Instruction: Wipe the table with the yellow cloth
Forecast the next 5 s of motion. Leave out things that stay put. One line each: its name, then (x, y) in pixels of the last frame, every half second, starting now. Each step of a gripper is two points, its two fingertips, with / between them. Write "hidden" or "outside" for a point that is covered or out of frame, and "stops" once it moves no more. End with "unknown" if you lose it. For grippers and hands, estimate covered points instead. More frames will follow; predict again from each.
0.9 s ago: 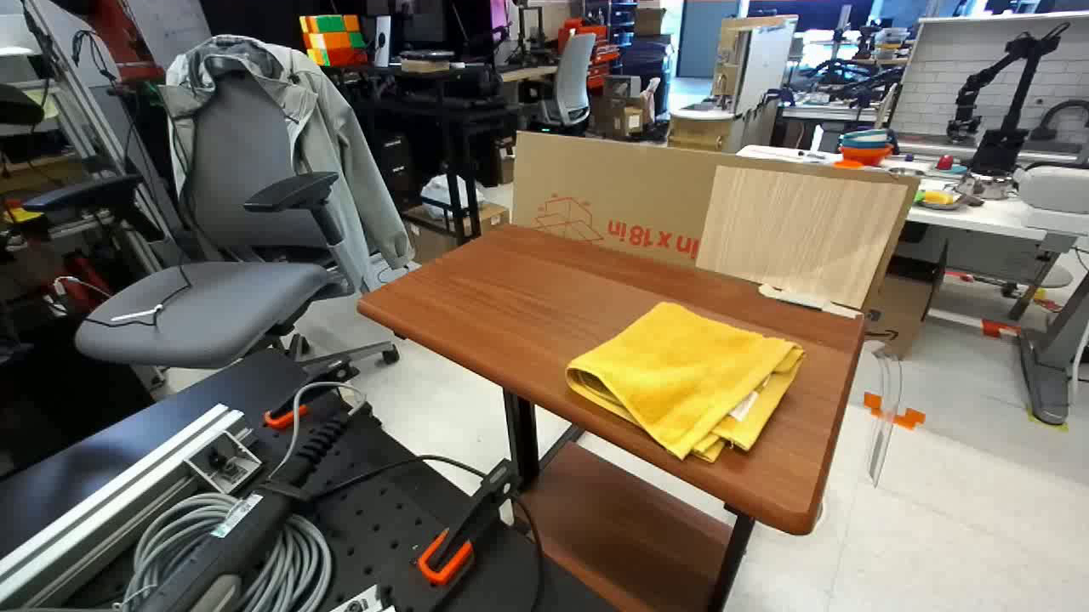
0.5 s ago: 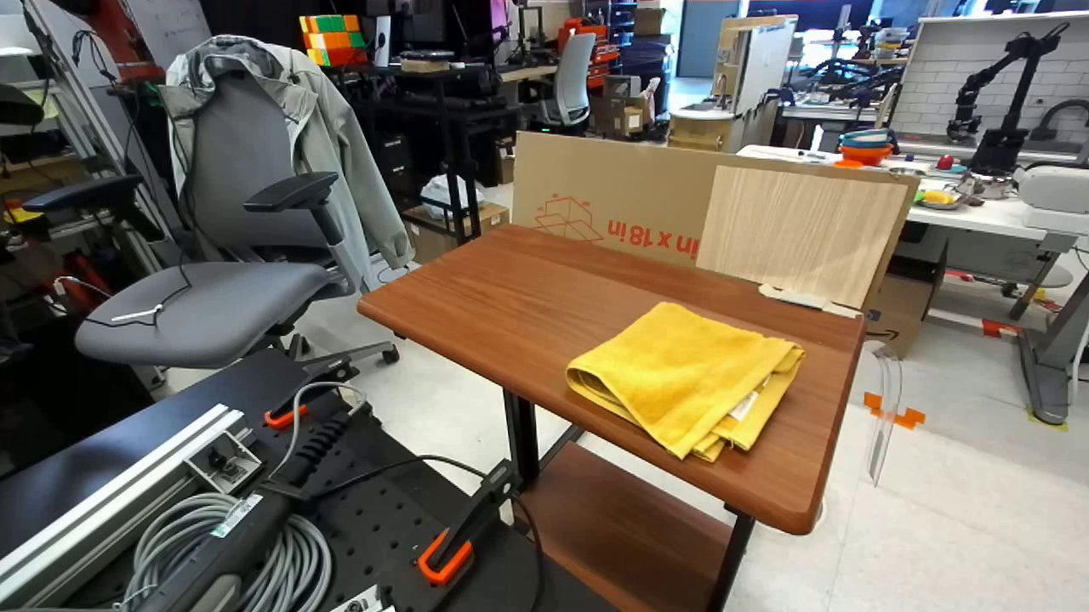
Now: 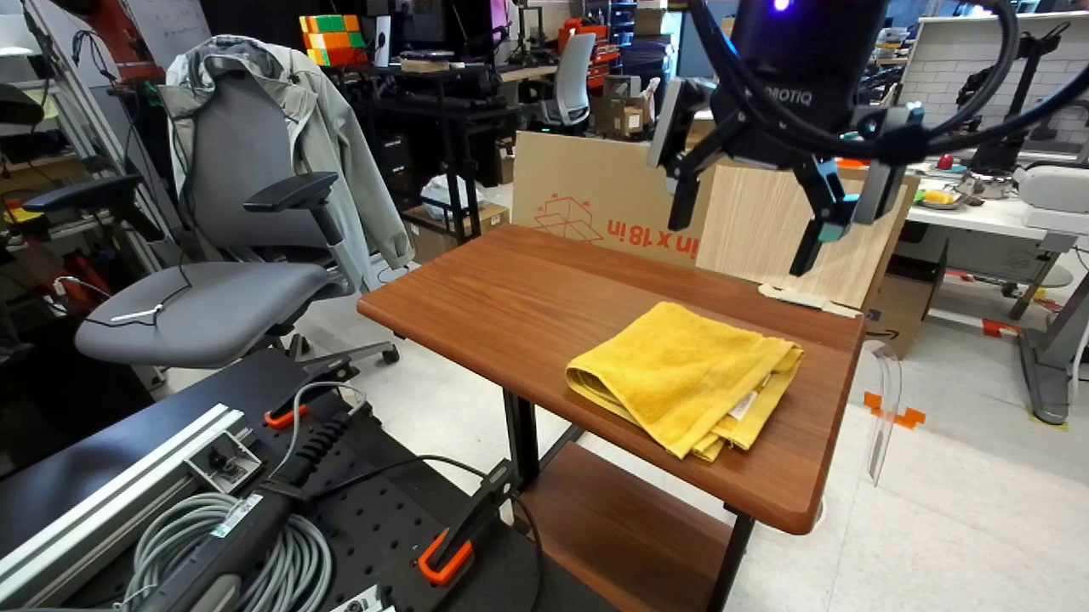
yellow cloth: (684, 379) (684, 379) (684, 380) (684, 382) (705, 389) (782, 415) (820, 400) (716, 330) (604, 283) (501, 294) (512, 330)
gripper: (797, 271)/(683, 231) (783, 269)/(675, 231) (695, 327)/(623, 289) (695, 393)/(632, 350) (692, 414)/(633, 368) (742, 464)/(695, 399) (793, 448)/(757, 384) (705, 348)/(680, 309) (591, 310)/(562, 281) (489, 316)/(450, 293) (521, 367)/(475, 342)

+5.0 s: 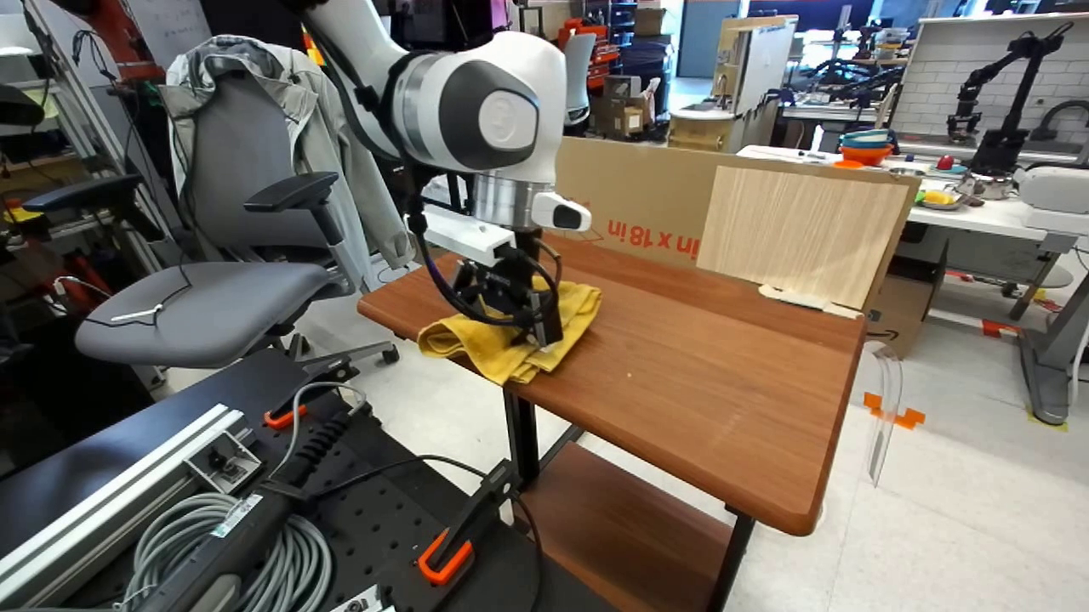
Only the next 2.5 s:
yellow cloth: (512, 330) (657, 415) (730, 447) (680, 385) (630, 322) (597, 280)
gripper: (521, 367)/(475, 342) (650, 463)/(599, 409) (699, 490)/(657, 422) (656, 368)/(627, 326) (594, 295)/(567, 264) (592, 182)/(559, 155)

